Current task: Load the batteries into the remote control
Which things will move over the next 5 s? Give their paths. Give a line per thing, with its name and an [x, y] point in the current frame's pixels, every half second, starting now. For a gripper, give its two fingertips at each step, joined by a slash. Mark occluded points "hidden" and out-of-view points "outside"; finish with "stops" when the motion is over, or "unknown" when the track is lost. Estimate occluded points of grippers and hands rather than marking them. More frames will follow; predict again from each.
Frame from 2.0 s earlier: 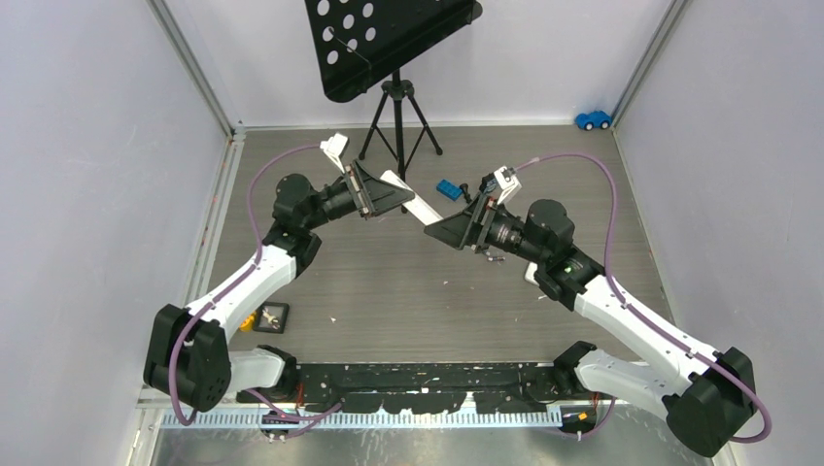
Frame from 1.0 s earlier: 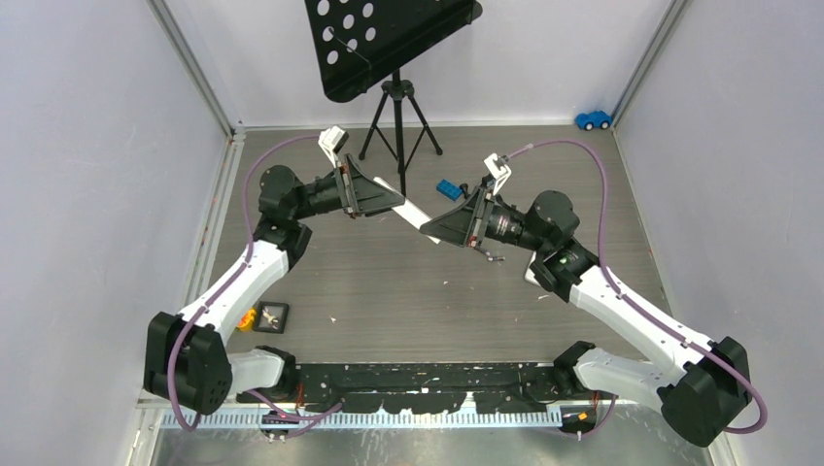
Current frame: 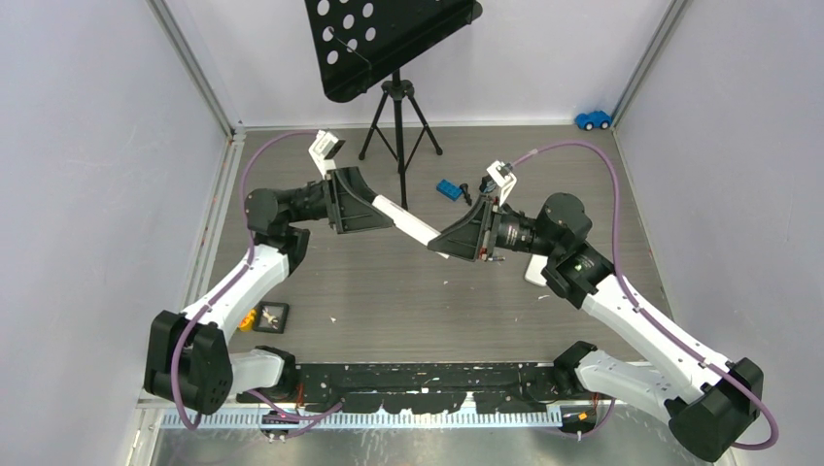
white remote control: [411, 227] [408, 224] [408, 224] [409, 222] [408, 217] [404, 211] [402, 212] [405, 214] [410, 216] [415, 217] [404, 205]
white battery cover: [411, 225] [408, 223] [408, 223] [409, 221] [408, 215] [404, 209] [402, 209] [405, 212] [410, 215] [415, 216] [404, 203]
robot's left gripper: [401, 214]/[394, 219] [404, 217]/[402, 220] [405, 215]/[403, 220] [405, 217]/[404, 219] [405, 208]/[404, 215] [397, 198]/[398, 211] [395, 200]/[396, 213] [395, 198]/[395, 212] [401, 204]/[401, 216] [404, 207]/[404, 218] [378, 184]/[381, 195]
robot's right gripper: [429, 243]/[430, 239] [425, 239]/[427, 235] [425, 240]/[427, 236] [424, 241]/[426, 237] [428, 229]/[432, 226] [426, 209]/[420, 221] [425, 203]/[417, 217] [423, 205]/[419, 210] [435, 208]/[432, 214] [444, 211]/[441, 218] [461, 202]/[459, 209]

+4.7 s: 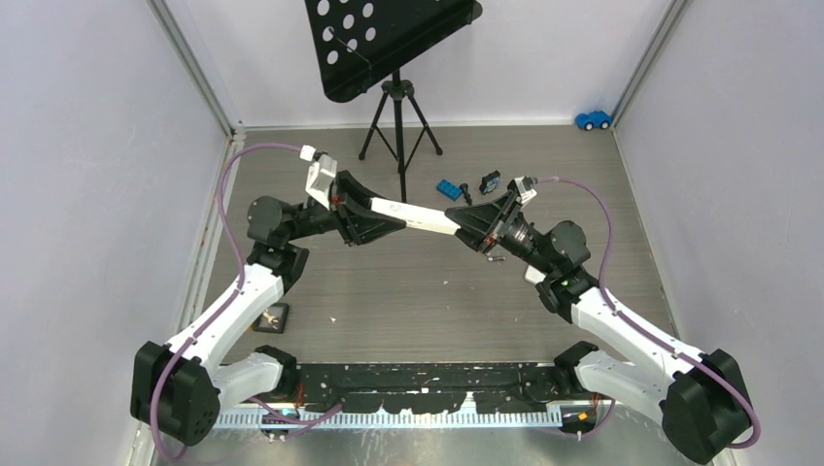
white remote control: [416, 218] [392, 192] [395, 200] [395, 208] [395, 212] [392, 220] [389, 222] [390, 221] [395, 232] [399, 249] [397, 247]
white battery cover: [416, 216] [392, 191] [395, 197] [397, 203] [402, 203] [428, 197] [442, 247] [440, 273] stops
robot's left gripper: [402, 206]/[403, 217] [379, 185]/[382, 197] [384, 193]/[386, 205] [387, 200]/[388, 212] [388, 202]/[389, 213] [385, 212]/[388, 221] [380, 216]/[383, 225] [379, 215]/[383, 224] [384, 220]/[385, 231] [397, 244]/[394, 256] [401, 237]/[396, 253]
robot's right gripper: [448, 209]/[445, 216] [461, 202]/[459, 214] [454, 194]/[452, 203] [434, 209]/[436, 212] [438, 209]/[438, 209] [462, 198]/[462, 199] [471, 260]/[471, 260] [463, 262]/[477, 274] [450, 234]/[462, 225] [416, 281]/[417, 256] [411, 278]/[413, 267]

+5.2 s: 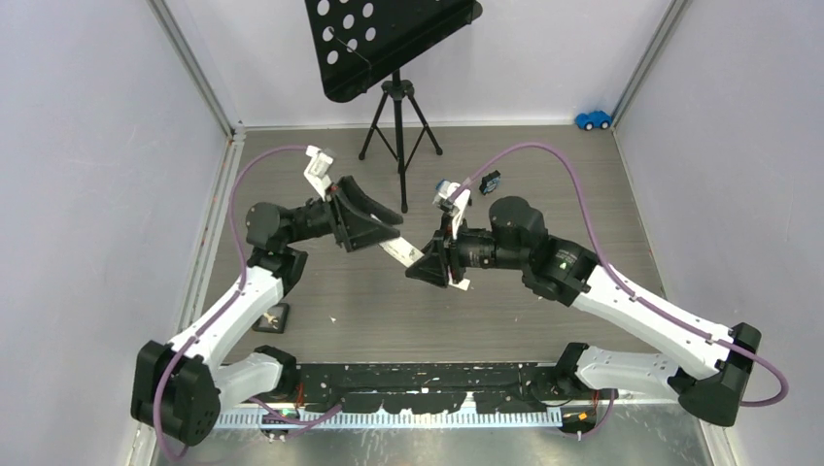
white remote control: [395, 245] [385, 218] [382, 219] [385, 231] [391, 245] [394, 253] stops
small dark battery: hidden hidden hidden hidden [483, 251] hidden hidden hidden [506, 219] stops
robot's left gripper: [402, 217]/[399, 228] [375, 209]/[384, 200] [380, 210]/[385, 203] [383, 212]/[387, 211] [394, 224]/[397, 225] [401, 236]/[403, 239] stops
robot's right gripper: [406, 271]/[412, 260] [390, 243]/[402, 235] [385, 242]/[397, 234] [411, 236]/[438, 224] [482, 233]/[497, 237] [480, 248]/[495, 245] [485, 249]/[499, 247] [495, 230]/[514, 232] [506, 213]/[516, 216] stops

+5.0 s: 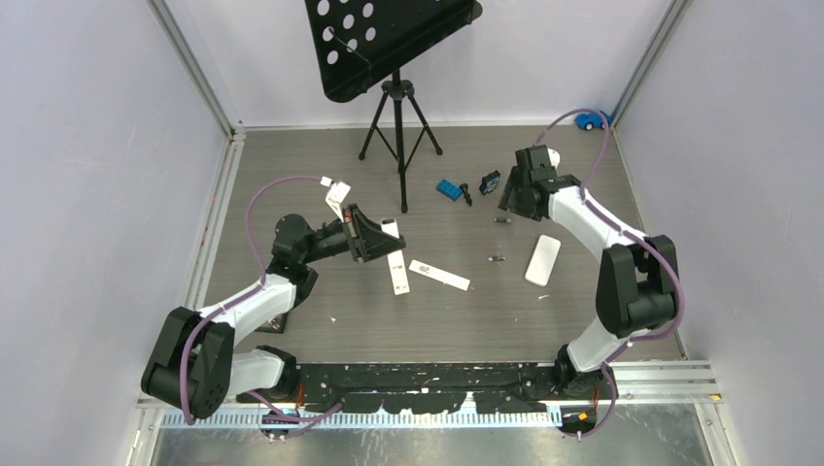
small dark battery: [496, 259] [496, 259] [496, 259] [498, 259] [503, 259] [510, 256] [507, 262] hidden hidden hidden [400, 261]
robot's left gripper: [403, 238]/[404, 240] [402, 238]/[404, 242] [400, 239]/[402, 243] [400, 239]/[402, 243] [400, 239]/[401, 242] [400, 239]/[401, 243] [400, 240]/[401, 243] [399, 233]/[401, 235] [397, 225]/[399, 226] stops
robot's right gripper: [504, 208]/[523, 214] [479, 244]/[497, 240] [490, 266]/[504, 256] [487, 262]/[499, 252] [496, 258]/[501, 255] [497, 253]/[514, 245] [501, 257]/[505, 256] [484, 236]/[487, 235] [402, 231]/[404, 230] [396, 243]/[398, 241] [396, 248]/[398, 246]

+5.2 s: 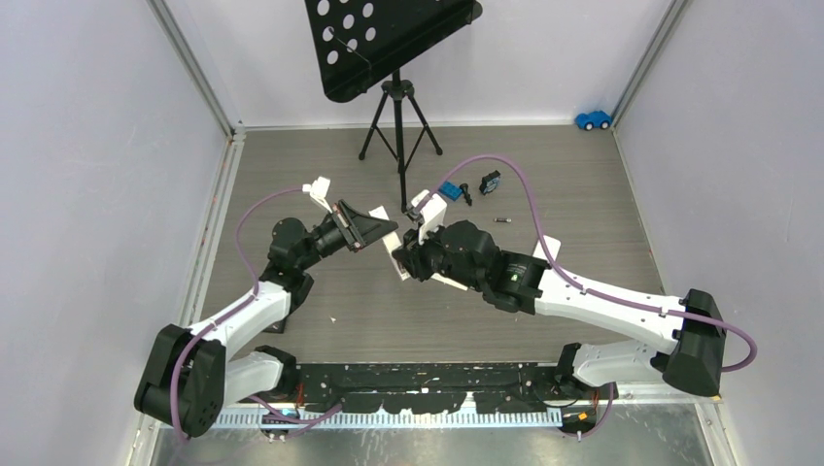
white remote control: [391, 243] [390, 239] [390, 230] [386, 224] [384, 226] [381, 224] [379, 222] [381, 233] [380, 245] stops
small dark battery: [400, 261] hidden [401, 248] [398, 241] [397, 244] [395, 242] [391, 239] [390, 250] [386, 263] stops
robot's left gripper: [394, 224]/[396, 222] [394, 222]/[396, 220] [392, 208]/[392, 207] [385, 202]/[385, 200] [384, 208]/[385, 207] [384, 205]/[385, 203] [381, 204]/[381, 201] [380, 215]/[381, 213] [379, 225]/[382, 225] [381, 229]/[384, 229] [385, 230]/[388, 229]
robot's right gripper: [394, 252]/[400, 247] [390, 256]/[408, 242] [408, 233]/[437, 237] [405, 223]/[420, 241] [386, 227]/[401, 246] [385, 231]/[396, 243] [381, 228]/[393, 239] [434, 213]/[455, 222] [509, 216]/[527, 224] [520, 215]/[525, 216] [515, 217]/[518, 218]

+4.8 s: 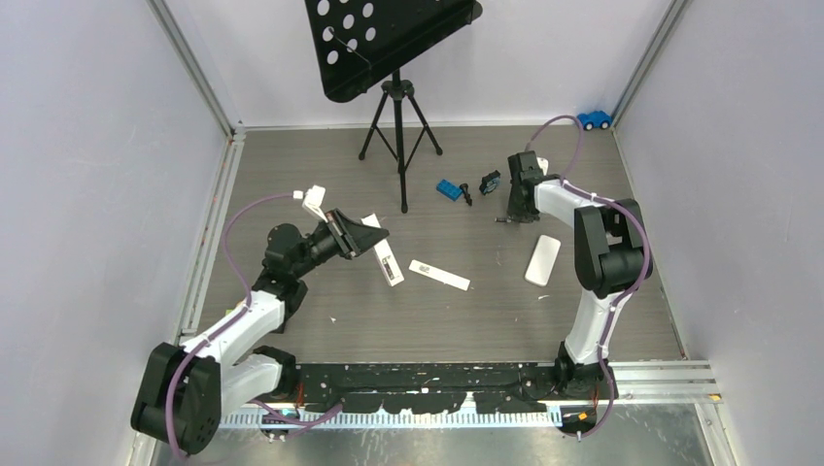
small dark battery: [503, 220] [503, 220] [501, 224] [490, 233] hidden [487, 239] [489, 232] hidden [494, 228] hidden hidden
robot's right gripper: [517, 219]/[521, 220] [513, 215]/[517, 216] [508, 222]/[512, 223] [495, 228]/[508, 231] [475, 240]/[486, 239] [484, 241]/[484, 241] [481, 228]/[501, 225] [482, 243]/[496, 236] [488, 238]/[504, 230] [485, 231]/[499, 224] [481, 230]/[493, 225]

